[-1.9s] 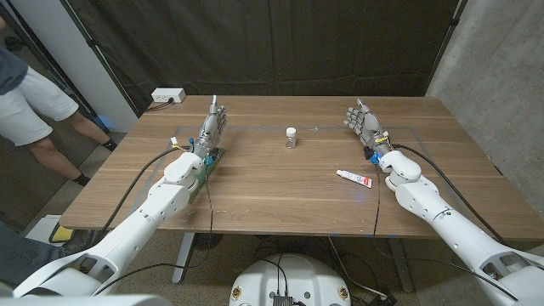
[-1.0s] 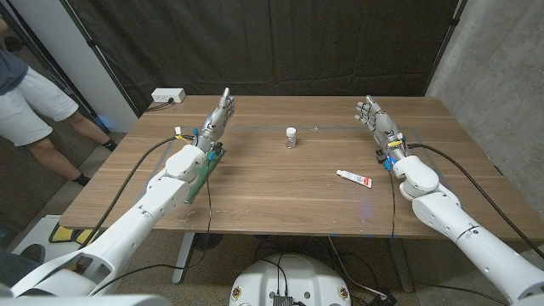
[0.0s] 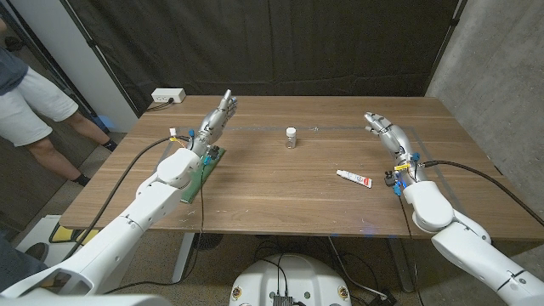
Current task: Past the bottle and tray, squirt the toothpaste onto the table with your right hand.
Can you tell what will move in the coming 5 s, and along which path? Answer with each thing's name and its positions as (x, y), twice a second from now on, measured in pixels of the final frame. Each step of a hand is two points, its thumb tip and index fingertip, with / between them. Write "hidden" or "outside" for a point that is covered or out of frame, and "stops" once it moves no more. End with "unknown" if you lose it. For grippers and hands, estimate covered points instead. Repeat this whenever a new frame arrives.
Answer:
right robot hand: (366, 116)/(367, 113) (367, 128)/(373, 120) (367, 140)/(379, 128) (362, 148)/(375, 133) (356, 153)/(368, 136) (351, 156)/(362, 139) (346, 161)/(356, 144) (344, 166)/(354, 150) (344, 171)/(354, 155) (345, 176)/(354, 160) (346, 178)/(355, 162)

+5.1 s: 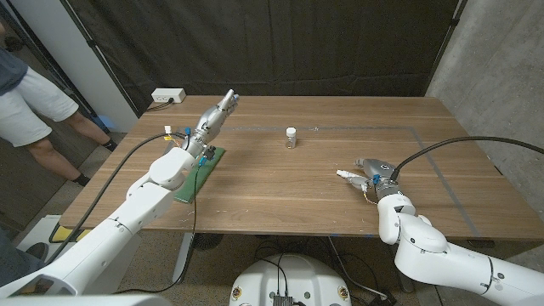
white toothpaste tube: (354, 178) (354, 178) (354, 178) (354, 179) (356, 178) (357, 175) (359, 168) (360, 161) (360, 154) (360, 148) (358, 144)
right robot hand: (347, 178)/(355, 162) (347, 180)/(353, 166) (346, 182)/(351, 169) (347, 182)/(351, 171) (349, 180)/(353, 170) (351, 177)/(355, 167) (352, 171)/(356, 162) (354, 164)/(358, 154) (354, 157)/(357, 147) (354, 150)/(355, 141) (352, 147)/(353, 137)

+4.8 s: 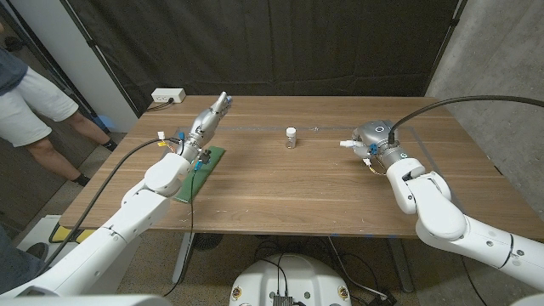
white toothpaste tube: (359, 144) (356, 143) (355, 141) (357, 141) (358, 142) (358, 142) (358, 143) (358, 144) (358, 148) (359, 151) (359, 163)
right robot hand: (353, 147)/(354, 138) (351, 147)/(351, 137) (350, 146)/(349, 135) (351, 146)/(350, 135) (353, 146)/(351, 135) (352, 146)/(351, 135) (352, 147)/(351, 136) (352, 148)/(351, 137) (352, 150)/(352, 139) (353, 151)/(353, 142) (353, 163)/(354, 154)

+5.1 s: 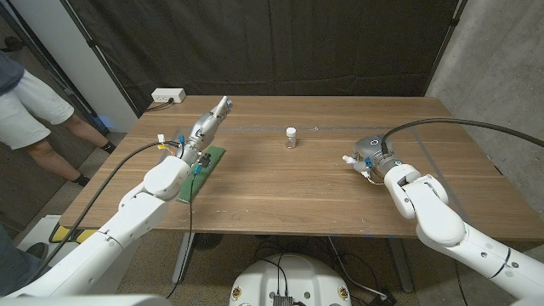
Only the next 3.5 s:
white toothpaste tube: (359, 165) (358, 177) (354, 181) stops
left robot hand: (225, 97)/(230, 102) (227, 97)/(231, 102) (227, 96)/(232, 101) (226, 93)/(232, 98) (230, 89)/(235, 95) (237, 86)/(240, 93) stops
right robot hand: (353, 165)/(354, 156) (352, 176)/(354, 166) (348, 179)/(351, 167) (346, 178)/(350, 165) (349, 166)/(350, 158) (356, 144)/(357, 138) (361, 127)/(360, 121) (361, 120)/(354, 116)

